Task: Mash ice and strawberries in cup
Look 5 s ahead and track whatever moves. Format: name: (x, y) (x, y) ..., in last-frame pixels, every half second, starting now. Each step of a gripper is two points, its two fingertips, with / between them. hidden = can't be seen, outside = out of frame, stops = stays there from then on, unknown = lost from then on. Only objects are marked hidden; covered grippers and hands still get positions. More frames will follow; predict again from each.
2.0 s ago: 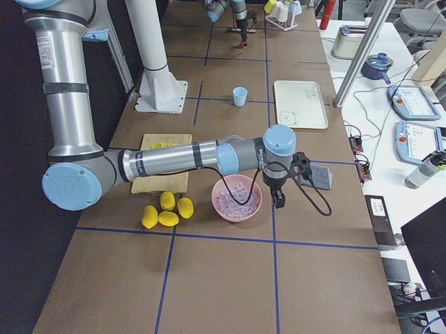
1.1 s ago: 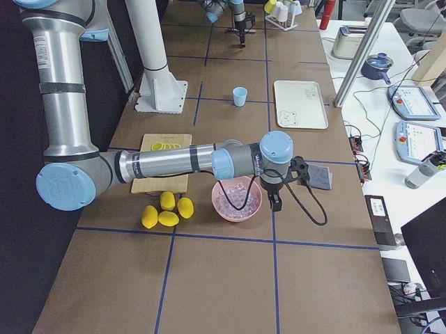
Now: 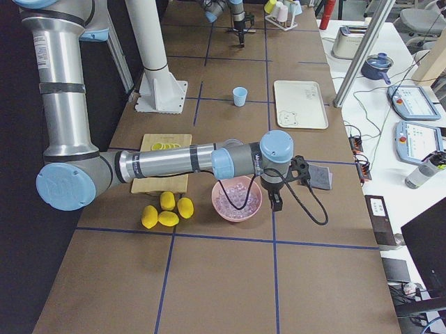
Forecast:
red strawberry: (242, 45) (243, 44) (245, 44) (246, 49) (246, 62) (244, 75) (243, 83) hidden hidden hidden hidden
robot's left gripper: (243, 43)/(243, 48) (243, 44)/(243, 46) (242, 42)/(242, 44) (248, 48)/(249, 50) (244, 63)/(245, 65) (242, 78)/(243, 80) (242, 84)/(243, 87) (240, 87)/(241, 89) (239, 83)/(242, 89) (244, 71)/(245, 79) (247, 44)/(246, 52)
robot's right gripper: (267, 183)/(274, 206) (267, 184)/(273, 207) (263, 189)/(269, 212) (256, 200)/(262, 224) (251, 208)/(257, 233) (247, 212)/(254, 237) stops

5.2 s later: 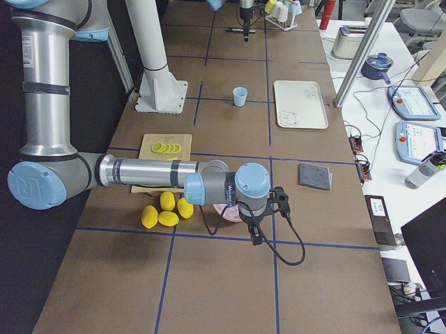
steel muddler with black tip: (241, 30) (241, 30) (241, 30) (241, 30) (241, 30) (241, 30) (241, 30) (241, 30) (241, 30) (246, 28) (254, 24)
robot's left gripper: (248, 34)/(246, 41) (247, 15)/(245, 23) (248, 17)/(246, 24) (248, 23)/(247, 29) (249, 23)/(250, 30) (249, 27)/(250, 33) (248, 28)/(248, 35) (248, 28)/(248, 35) (247, 30)/(248, 35) (248, 32)/(248, 34) (261, 27)/(261, 28)

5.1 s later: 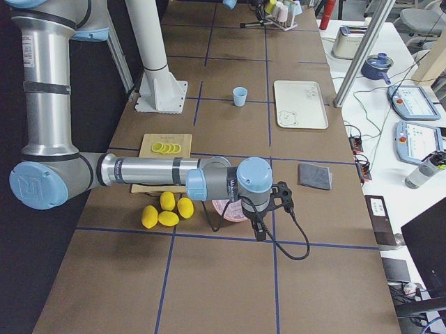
steel muddler with black tip: (255, 24) (264, 27) (267, 31) (258, 41) (253, 50) (251, 56) (251, 60) (250, 68) (248, 72) (246, 75) (245, 77)
robot's left gripper: (264, 26)/(264, 27) (282, 24)/(280, 26) (275, 31)/(273, 32) (266, 36)/(263, 36) (260, 44)/(257, 45) (256, 52)/(253, 53) (257, 53)/(254, 56) (257, 63)/(254, 65) (252, 67)/(249, 68) (251, 69)/(248, 70) (251, 72)/(248, 73)
robot's right gripper: (251, 210)/(258, 235) (250, 208)/(257, 233) (251, 206)/(258, 231) (251, 205)/(258, 230) stops

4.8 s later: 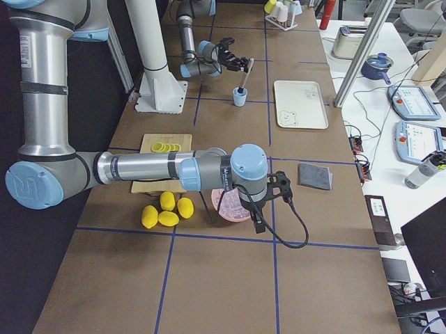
steel muddler with black tip: (245, 77) (245, 78) (244, 80) (244, 79) (246, 73) (252, 58) (254, 48) (253, 42) (251, 36) (247, 30) (241, 25)
robot's left gripper: (251, 70)/(248, 72) (251, 73)/(247, 75) (248, 75)/(245, 77) (249, 74)/(246, 76) (251, 68)/(248, 70) (257, 50)/(254, 51) (268, 40)/(265, 41) (265, 37)/(263, 37) (259, 38)/(259, 38) (255, 28)/(256, 28) (247, 28)/(248, 28)

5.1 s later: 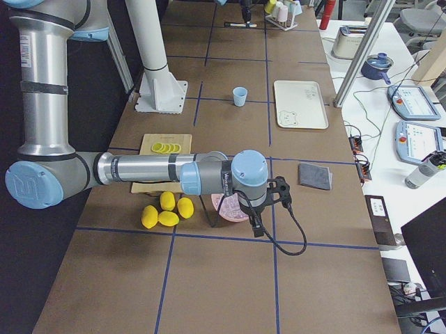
robot's left gripper: (247, 28)/(248, 29) (250, 26)/(250, 27) (250, 24)/(250, 26) (248, 26)/(248, 28) (246, 29)/(246, 32) (245, 30)/(245, 32) (245, 30)/(245, 32) (247, 25)/(245, 33) (250, 14)/(247, 21) (251, 0)/(248, 6) outside

